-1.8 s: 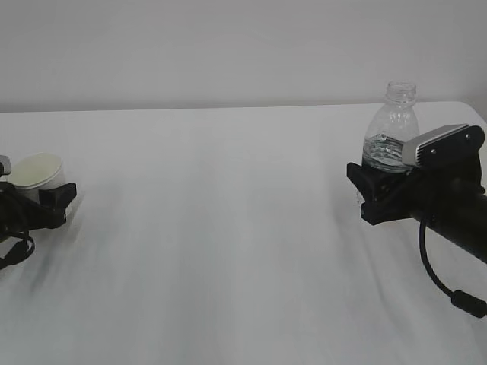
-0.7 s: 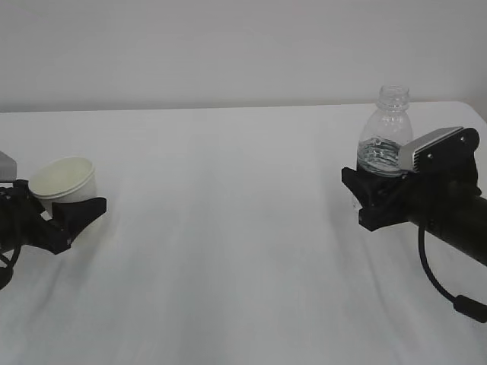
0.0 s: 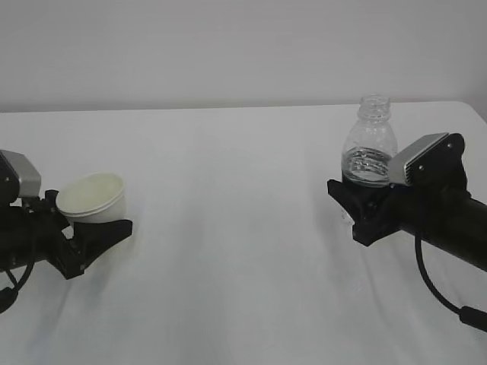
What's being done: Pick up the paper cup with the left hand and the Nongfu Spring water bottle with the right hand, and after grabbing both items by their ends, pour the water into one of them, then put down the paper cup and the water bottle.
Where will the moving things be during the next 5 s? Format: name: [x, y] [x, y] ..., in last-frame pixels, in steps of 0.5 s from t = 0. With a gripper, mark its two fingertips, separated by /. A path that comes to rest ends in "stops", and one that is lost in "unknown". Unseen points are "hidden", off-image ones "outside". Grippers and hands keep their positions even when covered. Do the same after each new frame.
white paper cup: [96, 217] [137, 236] [177, 256] [201, 250] [226, 244] [233, 245] [238, 249] [239, 252] [240, 253] stops
clear plastic water bottle: [368, 165] [365, 169] [363, 170] [361, 171] [359, 173] [357, 176] [357, 176] [353, 176] [348, 158] [329, 149] [310, 149]
robot's left gripper: [109, 207]/[128, 225] [150, 223]/[166, 247] [191, 242]/[205, 273] [222, 233]/[236, 265] [239, 230]/[253, 262] [246, 231]/[259, 265] [250, 236]/[262, 270] [250, 238]/[262, 272] [254, 239]/[265, 273] stops
robot's right gripper: [331, 186]/[356, 169] [328, 189]/[352, 171] [328, 190]/[351, 171] [324, 193]/[347, 173] [323, 194]/[346, 174] [321, 197]/[343, 176] [320, 198]/[342, 177] [317, 198]/[338, 176] [312, 179]/[333, 156] [295, 171]/[315, 147] [279, 174]/[297, 148]

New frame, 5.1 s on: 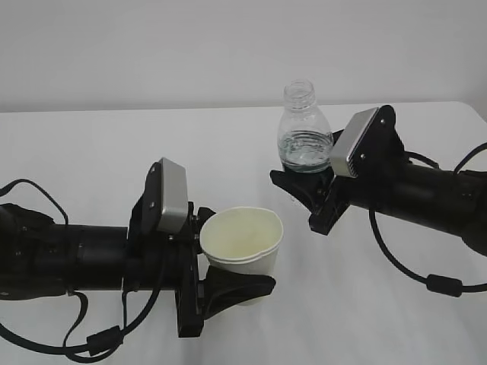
clear plastic water bottle: [306, 150] [300, 146] [296, 151] [292, 160] stops
robot's right gripper: [276, 174]/[294, 147] [270, 170]/[287, 141] [269, 169]/[284, 139] [266, 182]/[279, 150] [263, 175]/[274, 140] [264, 172]/[274, 135] [267, 169]/[276, 132] [267, 167]/[276, 131] [269, 165]/[276, 128] [270, 164]/[276, 128] [274, 159]/[279, 123]

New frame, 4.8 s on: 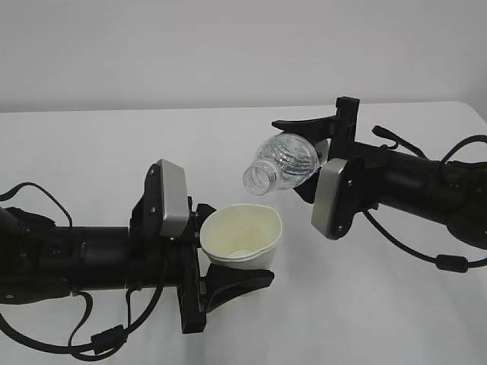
robot's right gripper: [273, 160]/[278, 125] [275, 158]/[279, 123] [275, 158]/[279, 123] [276, 157]/[278, 123] [276, 157]/[278, 124] [277, 155]/[278, 123] [279, 153]/[280, 121] [279, 152]/[280, 120] stops

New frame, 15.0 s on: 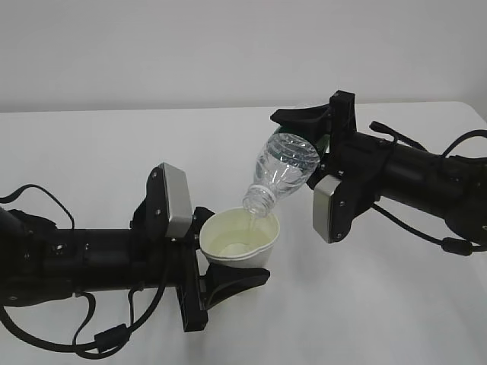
clear plastic water bottle: [291, 154] [291, 154] [291, 154] [291, 154] [291, 154] [291, 152] [292, 149] [293, 145] [296, 141] [298, 137] [300, 134]
robot's right gripper: [279, 147]/[279, 117] [279, 147]/[279, 117] [280, 147]/[278, 117] [279, 146]/[278, 116] [279, 146]/[278, 116] [278, 147]/[279, 115] [278, 145]/[280, 113] [278, 144]/[283, 110] [277, 144]/[285, 108] stops

